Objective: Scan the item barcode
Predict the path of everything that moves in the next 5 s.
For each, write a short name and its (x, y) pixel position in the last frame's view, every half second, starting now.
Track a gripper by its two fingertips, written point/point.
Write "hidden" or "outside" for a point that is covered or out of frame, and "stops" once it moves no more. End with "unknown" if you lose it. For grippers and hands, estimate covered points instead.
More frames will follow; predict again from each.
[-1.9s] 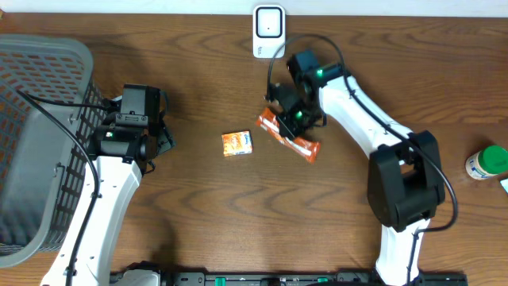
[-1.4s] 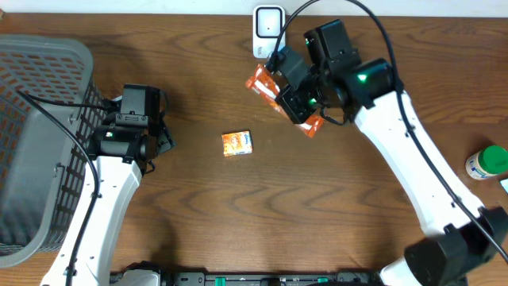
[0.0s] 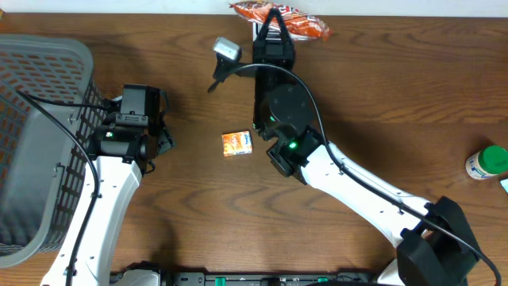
long orange snack packet: (281, 21) (256, 8) (254, 5) (249, 13) (251, 28) (244, 37) (249, 34) hidden hidden (506, 168) hidden
robot's right gripper: (272, 11)/(272, 11) (244, 6)/(244, 6) (259, 13)/(259, 13) (239, 12)/(239, 12) (248, 29)/(248, 29) (241, 39)/(241, 39) (257, 46)/(257, 46) (285, 29)/(285, 29) (471, 36)/(471, 36) outside outside

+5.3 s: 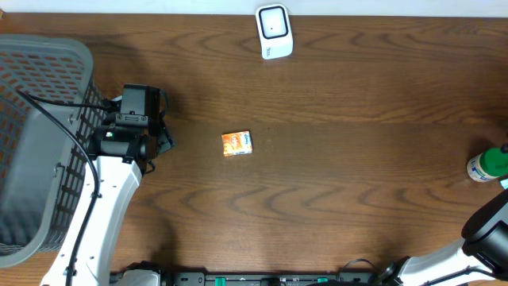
small orange box: (237, 143) (237, 143) (237, 143) (237, 143) (237, 143) (237, 143) (237, 143) (245, 144) (254, 145) (263, 148) (267, 151)
robot's right gripper: outside outside (503, 128)/outside (417, 50)/(443, 64) (251, 112)/(284, 107) (224, 131)/(258, 125) (217, 138)/(250, 134) (225, 139)/(249, 136) (238, 145)/(259, 142) (263, 146)/(286, 146) (264, 137)/(300, 141)

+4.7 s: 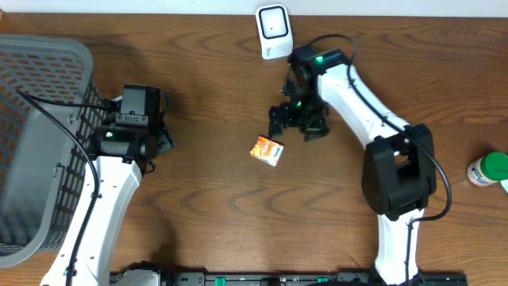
small orange box: (267, 150) (267, 151) (267, 152) (269, 154) (275, 159) (292, 172) (295, 172) (295, 179) (294, 186) (293, 189) (284, 180)
robot's right gripper: (271, 139)/(303, 140) (256, 144)/(293, 149) (253, 153)/(286, 164) (254, 154)/(278, 162) (265, 167)/(287, 170) (279, 182)/(306, 180) (283, 177)/(306, 173) (288, 184)/(308, 180) (283, 194)/(303, 192) (282, 194)/(303, 192) (273, 186)/(292, 184)

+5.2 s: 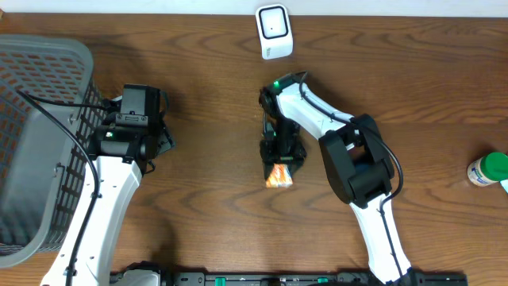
small orange box: (279, 176) (276, 74) hidden hidden hidden hidden (464, 95) (485, 130) stops
robot's right gripper: (268, 177)/(285, 176) (265, 65)/(280, 65) (263, 8)/(281, 7) (260, 16)/(276, 14) (269, 24)/(285, 21) (356, 26)/(374, 24) (465, 92)/(481, 98) (475, 115)/(506, 137) (503, 32)/outside (505, 59)/outside (461, 202)/outside

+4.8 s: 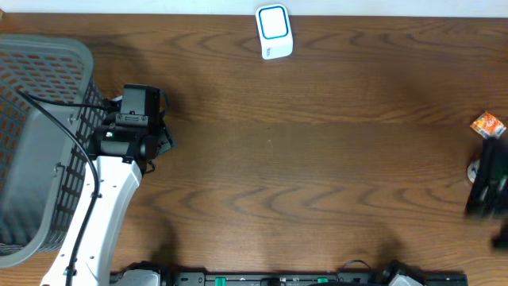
robot's left gripper: (123, 151)/(155, 138) (123, 150)/(155, 138) (123, 150)/(155, 138) (123, 150)/(155, 138) (123, 150)/(155, 138) (123, 150)/(155, 138) (123, 150)/(155, 138) (123, 150)/(155, 138) (123, 150)/(155, 138) (119, 149)/(152, 135) (88, 174)/(125, 155)
robot's right gripper: (483, 144)/outside outside outside outside (414, 199)/(484, 181) (384, 165)/(437, 155) (365, 159)/(408, 153) (360, 164)/(400, 160) stops

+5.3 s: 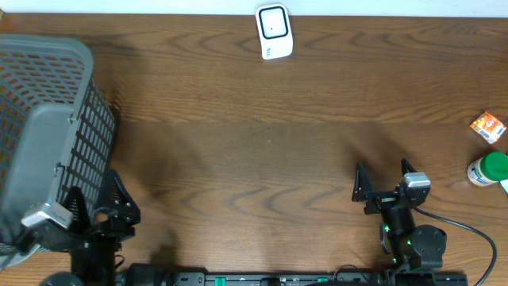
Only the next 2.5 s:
robot's left gripper: (78, 186)/(112, 171) (118, 153)/(149, 147) (127, 168)/(157, 159) stops

